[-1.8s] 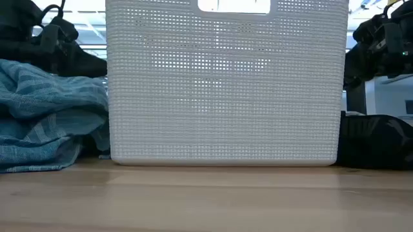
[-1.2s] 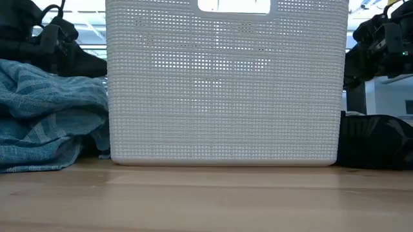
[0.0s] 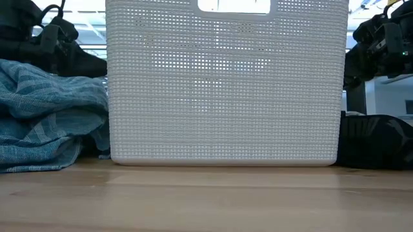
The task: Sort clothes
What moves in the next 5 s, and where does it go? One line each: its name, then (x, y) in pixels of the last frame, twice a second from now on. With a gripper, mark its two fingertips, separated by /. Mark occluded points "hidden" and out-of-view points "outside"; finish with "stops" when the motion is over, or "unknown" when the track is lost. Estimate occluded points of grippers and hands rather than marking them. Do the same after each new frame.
robot's left gripper: (116, 68)/(115, 65) (116, 68)/(115, 65) (116, 68)/(115, 65) (116, 68)/(115, 65) (116, 68)/(115, 65) (116, 68)/(115, 65) (116, 67)/(115, 63) (116, 44)/(115, 40) (112, 30)/(113, 27) (118, 32)/(122, 28) (125, 39)/(133, 36)
robot's right gripper: (316, 69)/(316, 69) (316, 69)/(316, 69) (316, 69)/(316, 69) (316, 69)/(316, 69) (316, 69)/(316, 69) (316, 69)/(316, 69) (316, 68)/(316, 68) (316, 66)/(316, 66) (315, 44)/(314, 46) (307, 55)/(312, 62) (303, 74)/(312, 78)

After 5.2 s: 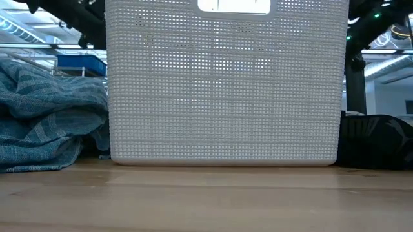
white leaf-patterned cloth: (316, 131) (316, 131) (316, 131) (316, 131) (316, 131) (316, 131) (316, 131) (316, 131) (318, 128) (327, 114) (337, 101)
robot's left gripper: (126, 50)/(134, 47) (126, 53)/(134, 50) (126, 53)/(133, 50) (125, 54)/(133, 51) (125, 54)/(133, 51) (125, 54)/(133, 51) (125, 54)/(133, 51) (125, 54)/(133, 51) (125, 54)/(133, 51) (133, 53)/(138, 47) (140, 25)/(134, 9)
robot's right gripper: (304, 82)/(314, 84) (308, 107)/(317, 105) (321, 115)/(330, 115) (315, 112)/(321, 113) (322, 127)/(327, 125) (325, 127)/(325, 127) (325, 127)/(325, 127) (325, 127)/(325, 127) (324, 125)/(324, 125) (318, 95)/(318, 95) (320, 42)/(320, 42)

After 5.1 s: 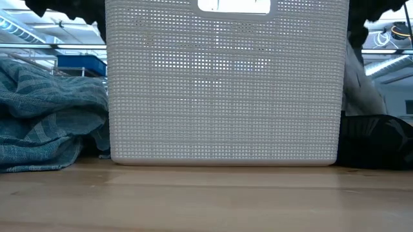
white leaf-patterned cloth: (339, 98) (336, 42) (336, 65) (325, 51) (334, 62) (355, 83) (372, 70) (383, 63) (379, 84) (371, 103) (365, 97)
white woven plastic basket: (226, 68) (226, 68) (226, 68) (226, 68) (226, 68) (226, 68) (226, 68) (226, 68) (228, 68) (237, 68) (211, 68)
robot's left gripper: (138, 21)/(132, 5) (131, 7)/outside (128, 6)/outside (129, 8)/outside (129, 8)/outside (130, 9)/outside outside outside outside outside outside
robot's right gripper: (321, 27)/(321, 27) outside outside outside (324, 4)/(324, 4) (344, 41)/(344, 41) outside outside outside outside outside

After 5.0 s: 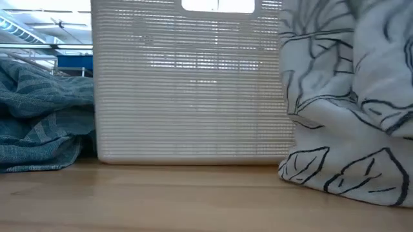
white leaf-patterned cloth: (365, 97) (352, 84) (358, 81) (359, 91) (356, 99) (353, 100) (348, 100) (348, 100) (347, 99) (325, 100) (239, 107)
white woven plastic basket: (211, 68) (196, 68) (205, 79) (214, 80) (218, 79) stops
robot's left gripper: outside outside (199, 34)/(187, 7) outside outside outside outside outside outside outside outside
robot's right gripper: outside outside outside outside outside outside (395, 71)/(382, 89) (384, 100)/(386, 107) (391, 123)/(391, 125) outside outside

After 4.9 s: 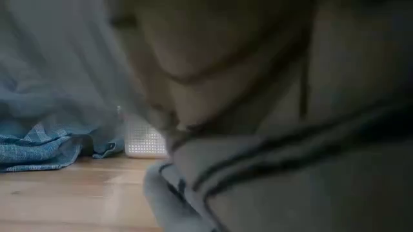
white leaf-patterned cloth: (245, 106) (213, 110) (215, 110) (215, 112) (238, 107) (276, 88) (265, 72) (230, 77) (216, 99) (218, 122) (224, 145)
robot's left gripper: outside outside (199, 113)/(210, 89) (202, 172)/(215, 165) (215, 53)/(215, 52) outside outside outside outside (103, 2)/(102, 1) (111, 51)/(109, 46)
robot's right gripper: outside outside outside outside outside outside outside outside outside (370, 35)/(370, 35) (370, 69)/(369, 72)

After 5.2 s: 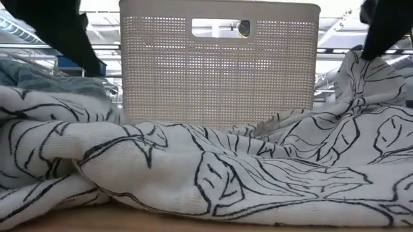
white leaf-patterned cloth: (226, 155) (226, 155) (226, 155) (218, 152) (211, 149) (205, 150) (200, 158) (200, 159) (200, 159) (199, 158) (197, 157)
robot's left gripper: (99, 67)/(98, 62) outside outside (106, 18)/(100, 8) outside outside outside (122, 24)/(120, 1) (102, 115)/(108, 101) (140, 165)/(165, 140) (143, 191)/(149, 188)
robot's right gripper: (370, 59)/(367, 67) outside/(379, 1) outside outside outside outside outside outside outside outside outside

